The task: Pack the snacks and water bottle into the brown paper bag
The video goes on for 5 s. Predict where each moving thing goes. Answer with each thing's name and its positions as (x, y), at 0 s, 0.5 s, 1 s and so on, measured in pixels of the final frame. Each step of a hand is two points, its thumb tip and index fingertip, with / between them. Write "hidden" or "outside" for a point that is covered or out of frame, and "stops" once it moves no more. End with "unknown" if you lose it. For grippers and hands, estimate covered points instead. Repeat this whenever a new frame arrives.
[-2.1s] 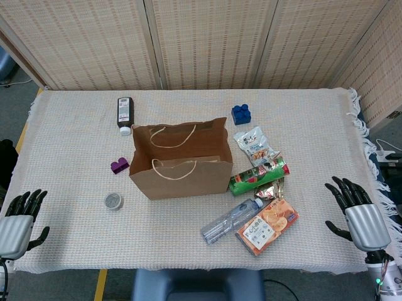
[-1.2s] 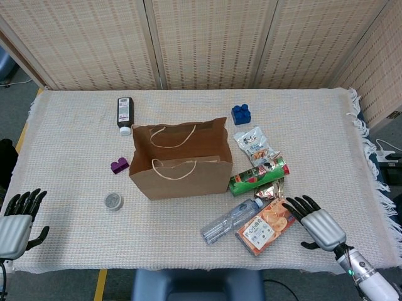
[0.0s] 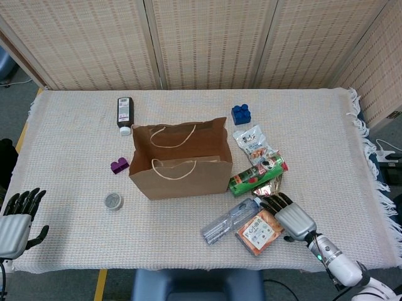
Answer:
orange and blue cookie box: (267, 226) (267, 226) (271, 230) (271, 232) (277, 228) (303, 181) (269, 133) (211, 130) (196, 132) (177, 138) (184, 124)
right robot hand: (285, 238)/(261, 204) (280, 243)/(255, 208) (289, 251)/(263, 216) (284, 246)/(258, 212) (289, 240)/(269, 208) (312, 201)/(302, 156) (277, 157)/(274, 107) (217, 150)/(209, 105) (200, 150)/(194, 109) (182, 156)/(172, 111) (186, 147)/(177, 101)

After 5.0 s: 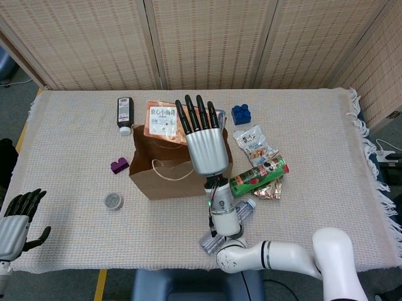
orange and blue cookie box: (184, 124) (189, 127) (188, 146) (189, 167) stops
green chip can: (258, 176) (258, 176) (258, 176) (258, 176) (258, 176) (258, 176) (258, 177) (262, 173) (269, 163) (267, 133) (220, 122)
left robot hand: (49, 228)/(46, 191) (49, 228)/(46, 192) (49, 228)/(46, 192) (50, 228)/(47, 192) (53, 230)/(52, 194) stops
right robot hand: (186, 147)/(177, 101) (186, 146)/(178, 100) (187, 142)/(181, 94) (221, 145)/(219, 94) (261, 169)/(256, 123) (267, 189)/(256, 152) (258, 188)/(245, 158) (262, 184)/(253, 158) (273, 176)/(269, 152) (267, 150)/(274, 124) (221, 140)/(230, 112)

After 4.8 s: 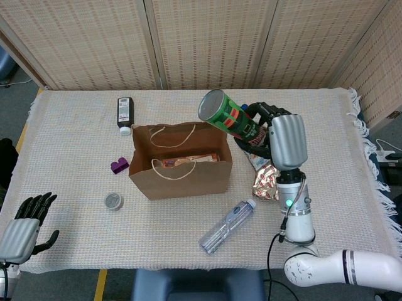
green chip can: (237, 122) (195, 123) (180, 135) (179, 150) (179, 159) stops
gold foil snack packet: (269, 181) (269, 181) (269, 181) (269, 181) (269, 181) (269, 181) (269, 181) (269, 181) (268, 180) (267, 182) (280, 174)
right robot hand: (236, 139)/(246, 112) (200, 141)/(206, 114) (186, 153)/(188, 125) (198, 151)/(202, 109) (231, 154)/(237, 103) (279, 194)/(265, 153) (280, 210)/(261, 174) (280, 206)/(264, 172) (269, 199)/(258, 174) (264, 196)/(254, 181) (281, 182)/(275, 164)

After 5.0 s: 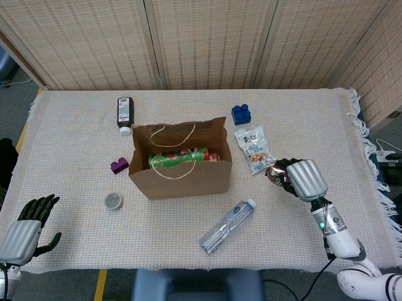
gold foil snack packet: (280, 174) (291, 134) (234, 128) (201, 135) (201, 159) (203, 163) stops
right robot hand: (281, 182)/(275, 164) (292, 138)/(288, 120) (236, 133)/(230, 115) (205, 140)/(199, 123) (200, 144)/(197, 105) (249, 141)/(255, 94) (269, 176)/(264, 131) (270, 218)/(246, 182) (257, 240)/(224, 213) (243, 240)/(213, 216) (235, 234)/(218, 215)

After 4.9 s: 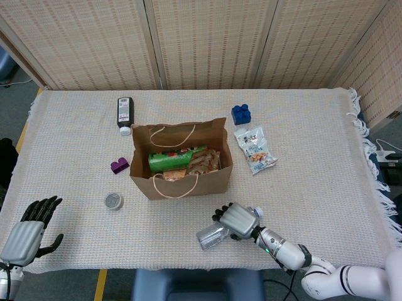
clear water bottle: (229, 228) (250, 213) (266, 171) (230, 147) (193, 135) (176, 130) (163, 134) (178, 132) (191, 133) (193, 145) (185, 148)
right robot hand: (232, 236)/(214, 218) (248, 222)/(236, 202) (263, 183)/(262, 157) (231, 162)/(232, 133) (198, 152)/(197, 121) (181, 147)/(180, 117) (168, 148)/(165, 116) (178, 145)/(177, 99) (186, 147)/(190, 95) (182, 154)/(190, 103) (172, 147)/(188, 88)

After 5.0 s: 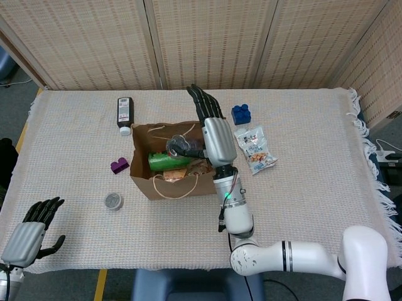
clear water bottle: (185, 148) (168, 160) stops
white and light blue snack bag: (255, 150) (255, 150) (255, 150) (255, 150) (255, 150) (254, 149) (249, 147) (250, 136) (259, 114) (220, 125) (192, 144)
left robot hand: (63, 236)/(63, 200) (65, 237)/(66, 201) (70, 240)/(72, 204) (70, 240)/(72, 204) (70, 240)/(73, 205) (68, 238)/(70, 203) (69, 239)/(71, 204) (69, 239)/(71, 204) (70, 240)/(72, 204) (68, 239)/(70, 204) (67, 239)/(69, 203)
right robot hand: (172, 147)/(188, 88) (207, 139)/(224, 81) (266, 153)/(280, 106) (267, 167)/(276, 128) (258, 165)/(270, 128) (246, 167)/(259, 133) (244, 161)/(252, 141) (247, 150)/(253, 138) (256, 134)/(263, 120) (225, 152)/(227, 130) (199, 167)/(198, 130)

